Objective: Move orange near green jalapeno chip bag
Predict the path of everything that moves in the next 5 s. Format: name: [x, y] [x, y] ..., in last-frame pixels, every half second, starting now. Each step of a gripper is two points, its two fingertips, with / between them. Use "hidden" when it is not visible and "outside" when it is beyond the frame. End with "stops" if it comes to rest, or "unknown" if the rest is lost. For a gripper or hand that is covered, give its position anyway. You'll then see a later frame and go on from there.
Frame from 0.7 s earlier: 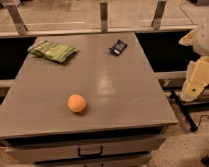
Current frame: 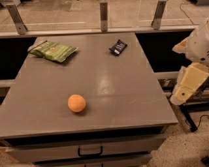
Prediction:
orange: [77, 103] [77, 103] [77, 103] [77, 103] [77, 103] [77, 103] [76, 102] [79, 96] [84, 87] [77, 77] [74, 64]
robot gripper: [174, 49]/[175, 102] [143, 58]/[144, 105] [113, 66]/[113, 108] [98, 72]/[99, 116] [88, 78]/[88, 121] [80, 86]/[79, 120] [73, 94]/[72, 112] [76, 89]/[74, 105] [81, 80]/[79, 96] [75, 70]/[73, 85] [72, 58]/[70, 72]

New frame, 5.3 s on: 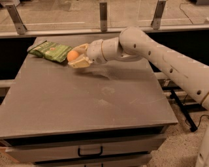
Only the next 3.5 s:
orange: [73, 57] [74, 54] [73, 54] [75, 54] [81, 51] [83, 48] [82, 50] [83, 50]
robot gripper: [72, 50]/[69, 64] [73, 48]/[69, 61] [72, 48]/[69, 61] [75, 46]/[68, 64] [82, 38]/[66, 70] [89, 31]/[73, 66] [98, 24]/[82, 62] [113, 6]/[98, 47]

